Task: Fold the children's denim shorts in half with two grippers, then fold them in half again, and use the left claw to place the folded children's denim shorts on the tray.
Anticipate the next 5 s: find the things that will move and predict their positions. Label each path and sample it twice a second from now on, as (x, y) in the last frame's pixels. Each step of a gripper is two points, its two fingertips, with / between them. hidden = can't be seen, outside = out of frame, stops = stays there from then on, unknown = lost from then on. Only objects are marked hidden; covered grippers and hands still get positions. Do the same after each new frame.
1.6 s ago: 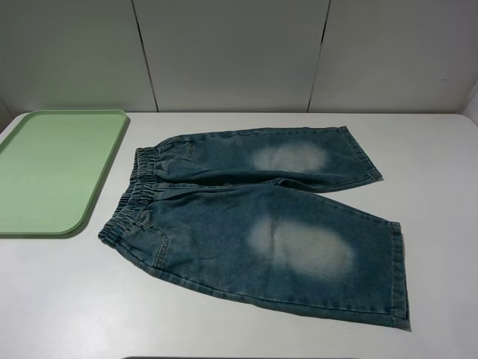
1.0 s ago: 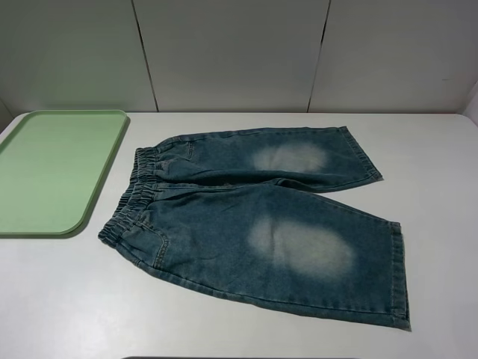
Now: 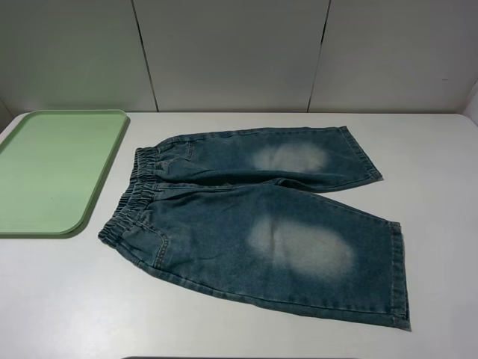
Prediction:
left gripper: outside outside outside (43, 279)/(61, 209) (69, 280)/(82, 218) (79, 266)/(90, 211) (95, 263)/(105, 211) (114, 264)/(123, 214) (124, 272)/(135, 222) stops
right gripper: outside outside outside (395, 280)/(411, 205) (397, 283)/(402, 206) (384, 287)/(385, 215) (382, 304)/(379, 231) (377, 314)/(376, 241) (376, 315)/(375, 242) (381, 339)/(375, 269) (370, 340)/(364, 273)

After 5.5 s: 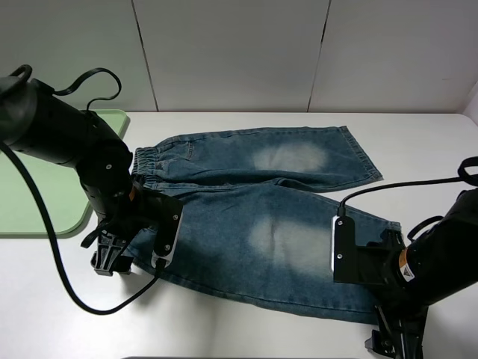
blue denim shorts: (267, 221) (267, 221) (267, 221) (267, 220) (266, 219) (257, 210) (249, 210) (245, 210) (238, 205) (228, 200) (226, 193)
left gripper: (128, 272)/(137, 224) (132, 262)/(138, 233) (136, 252)/(139, 242) (138, 245)/(140, 240) (138, 242)/(140, 237) (132, 236)/(134, 230) (112, 243)/(115, 237) (100, 245)/(102, 239) (90, 235)/(93, 229) (81, 220)/(83, 214) (88, 205)/(90, 199)
right gripper: (366, 345)/(359, 278) (361, 331)/(357, 292) (357, 318)/(355, 305) (353, 310)/(353, 303) (353, 306)/(353, 299) (364, 280)/(363, 273) (388, 279)/(388, 272) (409, 260)/(409, 252) (384, 228)/(384, 221) (342, 194)/(341, 188) (336, 179)/(336, 173)

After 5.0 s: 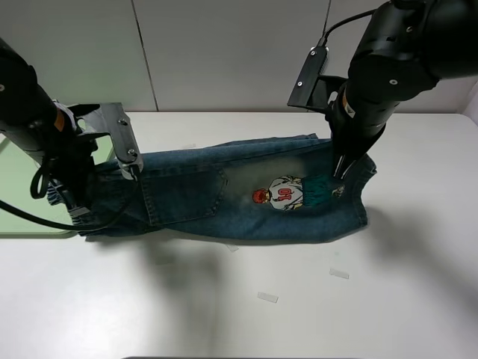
blue denim shorts: (226, 192) (225, 189) (221, 189) (218, 186) (218, 185) (218, 182) (216, 185) stops
left gripper: (89, 203)/(91, 198) (108, 212)/(111, 206) (106, 207)/(109, 202) (102, 200)/(105, 195) (102, 198)/(105, 193) (103, 196)/(106, 190) (103, 200)/(113, 184) (104, 203)/(120, 177) (104, 203)/(120, 176) outside outside
right gripper: (336, 178)/(335, 172) (331, 167)/(331, 161) (322, 169)/(321, 164) (313, 166)/(313, 161) (314, 164)/(314, 159) (315, 159)/(315, 152) (315, 159)/(313, 144) (314, 158)/(308, 139) (299, 162)/(304, 142) (274, 172)/(300, 149) (252, 181)/(298, 155)

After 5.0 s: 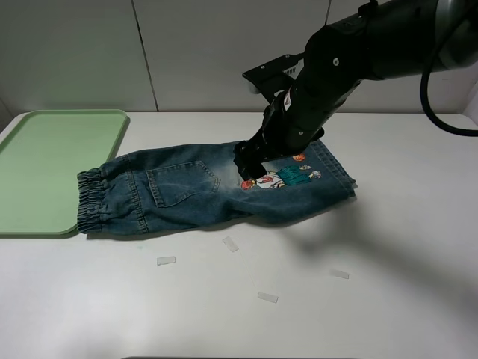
blue denim shorts: (214, 188) (214, 188) (214, 188) (214, 188) (214, 188) (214, 188) (214, 188) (214, 188) (216, 187) (223, 185) (244, 181)
right gripper: (252, 180)/(297, 155) (252, 184)/(301, 157) (253, 187)/(304, 159) (255, 189)/(308, 161) (264, 186)/(320, 157) (292, 147)/(338, 132) (306, 159)/(347, 146) (306, 170)/(344, 160) (307, 171)/(335, 163) (315, 168)/(320, 165) (332, 157)/(337, 155)

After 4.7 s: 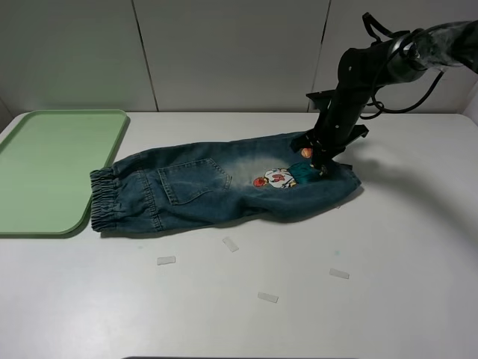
blue denim shorts: (224, 185) (259, 179) (304, 169) (342, 161) (340, 161) (319, 165) (305, 168) (296, 170) (289, 172) (291, 175) (291, 177)
right gripper: (315, 168)/(320, 165) (345, 148)/(350, 146) (384, 130)/(390, 129) (417, 119)/(422, 118) (395, 113)/(401, 112) (349, 114)/(354, 113) (320, 122)/(325, 121) (300, 132)/(304, 131) (282, 139)/(289, 138) (257, 143)/(298, 139) (248, 144)/(301, 140)

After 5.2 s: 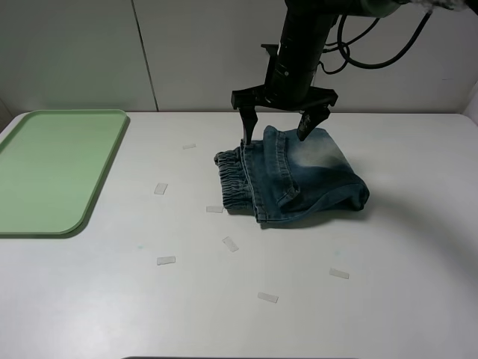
right gripper: (248, 144)/(301, 140) (249, 143)/(301, 136) (252, 138)/(300, 124) (262, 138)/(307, 129) (268, 166)/(308, 158) (254, 166)/(293, 162) (254, 174)/(293, 168) (226, 177)/(267, 166) (195, 154)/(237, 150) (257, 143)/(299, 128) (337, 162)/(376, 140)

